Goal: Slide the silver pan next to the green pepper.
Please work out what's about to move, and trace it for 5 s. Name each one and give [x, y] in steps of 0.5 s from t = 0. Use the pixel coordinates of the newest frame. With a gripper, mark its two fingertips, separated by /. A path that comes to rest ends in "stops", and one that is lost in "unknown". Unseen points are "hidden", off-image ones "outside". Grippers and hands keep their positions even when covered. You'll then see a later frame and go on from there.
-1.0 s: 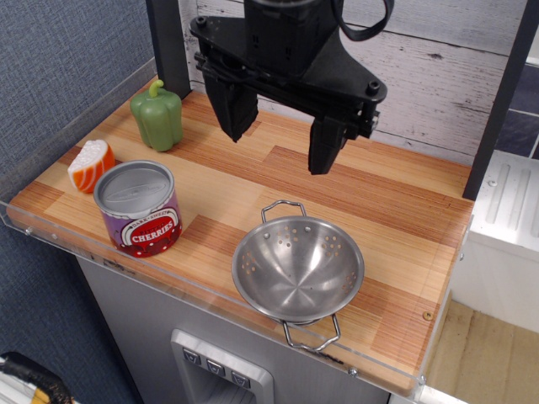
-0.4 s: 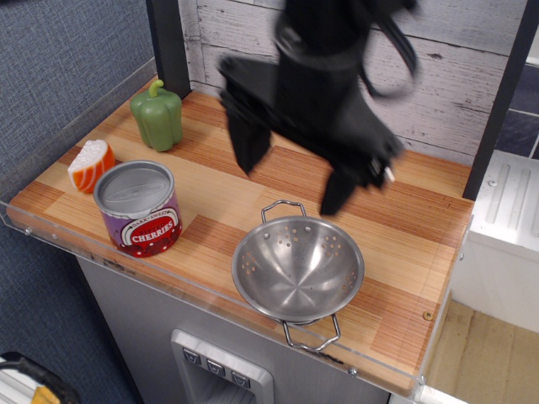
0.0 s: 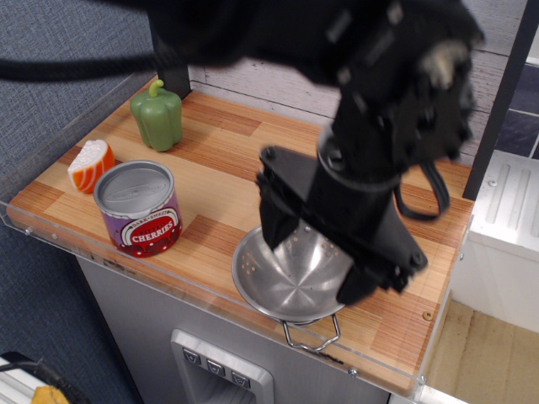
silver metal colander: [298, 271] [298, 271] [298, 271] [292, 268] [277, 256] [276, 156] [275, 129] [258, 127] [253, 141] [256, 144] [259, 146]
black robot gripper: [273, 248]/[346, 303] [283, 285]/[347, 339] [294, 292]/[352, 343] [301, 306]/[330, 330] [306, 279]/[324, 294] [307, 178]/[326, 192] [303, 147]/[321, 161] [284, 144]/[301, 155] [277, 158]/[292, 171] [278, 148]/[310, 170] [278, 137]/[328, 169]

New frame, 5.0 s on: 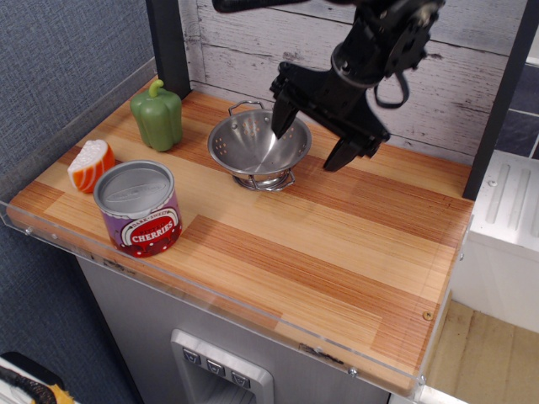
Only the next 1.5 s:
black robot gripper: [278, 137]/[328, 169] [285, 139]/[349, 167] [263, 154]/[338, 187] [298, 195]/[382, 234]

